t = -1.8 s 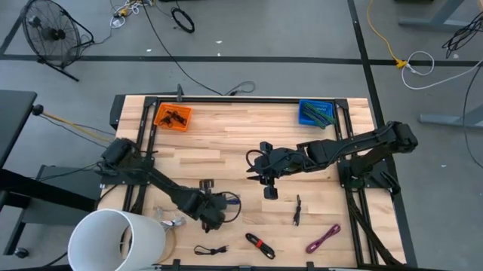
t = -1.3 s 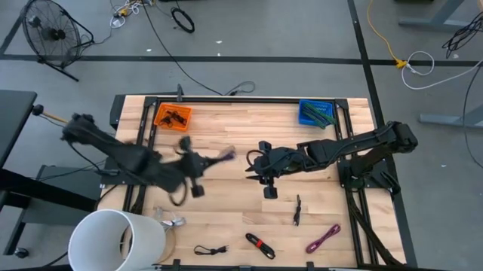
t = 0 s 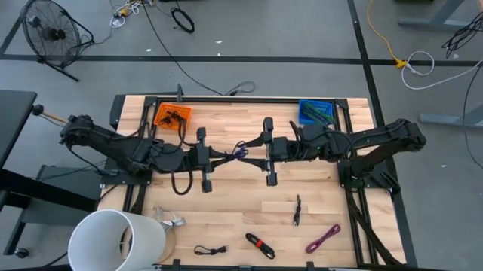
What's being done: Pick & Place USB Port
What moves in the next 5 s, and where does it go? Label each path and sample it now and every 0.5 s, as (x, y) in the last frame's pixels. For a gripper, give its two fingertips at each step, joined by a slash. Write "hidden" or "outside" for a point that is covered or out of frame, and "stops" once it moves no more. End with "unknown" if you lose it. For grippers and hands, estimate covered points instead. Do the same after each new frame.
purple coiled cable: (239, 151) (241, 148) (275, 123) (287, 117) (299, 111) (308, 107) hidden hidden hidden hidden hidden
robot's left gripper: (233, 157)/(233, 158) (237, 153)/(238, 155) (231, 150)/(232, 154) (229, 151)/(230, 155) (227, 152)/(227, 157) (224, 156)/(225, 160) stops
robot's right gripper: (239, 158)/(238, 146) (238, 147)/(238, 145) (268, 121)/(269, 120) (304, 94)/(305, 93) (311, 90)/(312, 89) (311, 90)/(311, 89) (317, 100)/(318, 100) (317, 105)/(317, 105) (310, 105)/(310, 104) (307, 106)/(307, 105) (305, 110)/(306, 109)

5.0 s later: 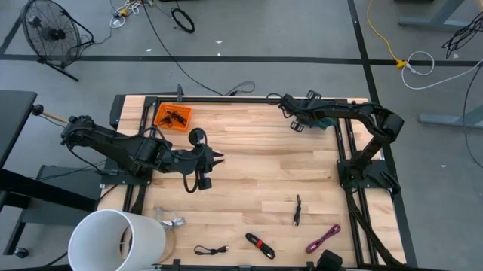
robot's right gripper: (305, 110)/(306, 109) (303, 107)/(306, 102) (299, 110)/(304, 104) (300, 106)/(306, 101) (311, 96)/(317, 92) (315, 95)/(321, 92) (311, 99)/(317, 96) (310, 104)/(316, 100) (308, 106)/(314, 103) (307, 103)/(312, 100) (307, 107)/(312, 104)

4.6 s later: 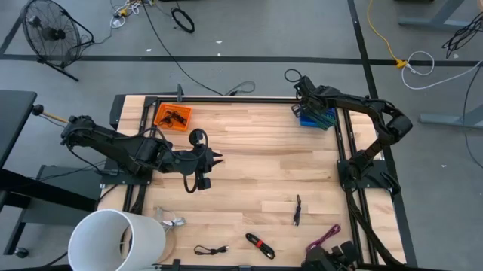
thin black bundled cable: (297, 211) (297, 211) (297, 211) (297, 211) (297, 211) (297, 211) (297, 211) hidden hidden (269, 180) (265, 166)
robot's left gripper: (222, 156)/(223, 160) (222, 155)/(223, 160) (222, 155)/(223, 159) (222, 155)/(223, 159) (222, 155)/(223, 159) (222, 154)/(223, 159) (222, 154)/(223, 158) (222, 154)/(223, 158) (222, 154)/(223, 158) (230, 152)/(232, 156) (240, 155)/(240, 159)
robot's right gripper: (306, 104)/(312, 101) (306, 108)/(312, 104) (300, 108)/(306, 105) (283, 160)/(286, 155) (294, 201)/(299, 197) (298, 212)/(303, 208) (295, 214)/(301, 211) (287, 213)/(293, 209) (290, 209)/(290, 208) (269, 180)/(269, 180) (263, 165)/(263, 164)

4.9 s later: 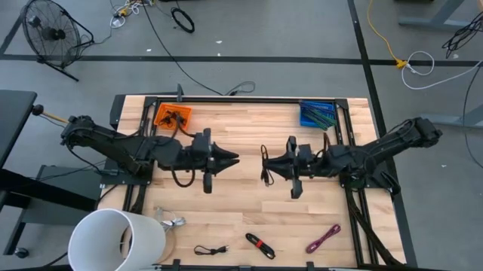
thin black bundled cable: (266, 166) (264, 169) (264, 169) (260, 168) (254, 168) (251, 161) (244, 148) hidden hidden (169, 120) (168, 120)
robot's left gripper: (239, 155)/(239, 160) (254, 157)/(255, 161) (257, 156)/(258, 162) (258, 151)/(259, 162) (261, 154)/(262, 160) (257, 149)/(258, 150) (245, 131)/(246, 131) (205, 107)/(205, 107) (184, 98)/(184, 98) (180, 99)/(180, 100) (179, 99)/(180, 100)
robot's right gripper: (264, 164)/(264, 163) (262, 167)/(262, 166) (262, 168)/(262, 167) (259, 167)/(259, 166) (251, 166)/(251, 166) (251, 164)/(251, 161) (255, 166)/(257, 157) (256, 191)/(258, 179) (250, 205)/(251, 194) stops

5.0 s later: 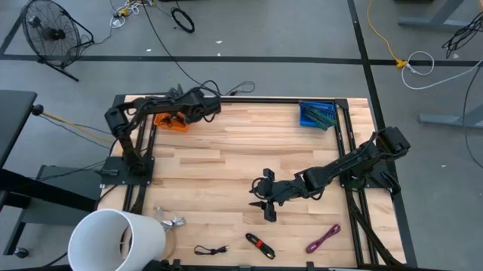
robot's left gripper: (179, 99)/(180, 100) (179, 100)/(182, 103) (202, 131)/(205, 134) (209, 191)/(210, 196) (209, 237)/(209, 242) (211, 247)/(211, 252) (210, 248)/(211, 254) (210, 252)/(211, 256) (211, 243)/(211, 243) (212, 226)/(212, 226) (210, 184)/(210, 184)

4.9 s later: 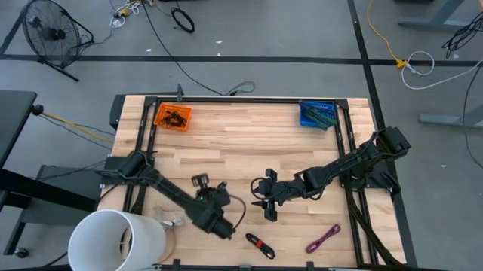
robot's left gripper: (209, 190)/(209, 190) (211, 165)/(211, 165) (200, 144)/(200, 144) (173, 121)/(173, 121) (176, 110)/(176, 110) (173, 111)/(173, 111) (176, 115)/(176, 115) (190, 123)/(192, 123) (209, 166)/(209, 167) (217, 191)/(217, 193) (218, 189)/(218, 190)
robot's right gripper: (252, 204)/(253, 193) (252, 204)/(253, 193) (253, 203)/(254, 192) (252, 202)/(253, 191) (252, 202)/(252, 191) (252, 201)/(252, 191) (252, 201)/(252, 191) (252, 201)/(252, 191) (255, 204)/(256, 193) (266, 228)/(267, 218) (264, 252)/(264, 242)

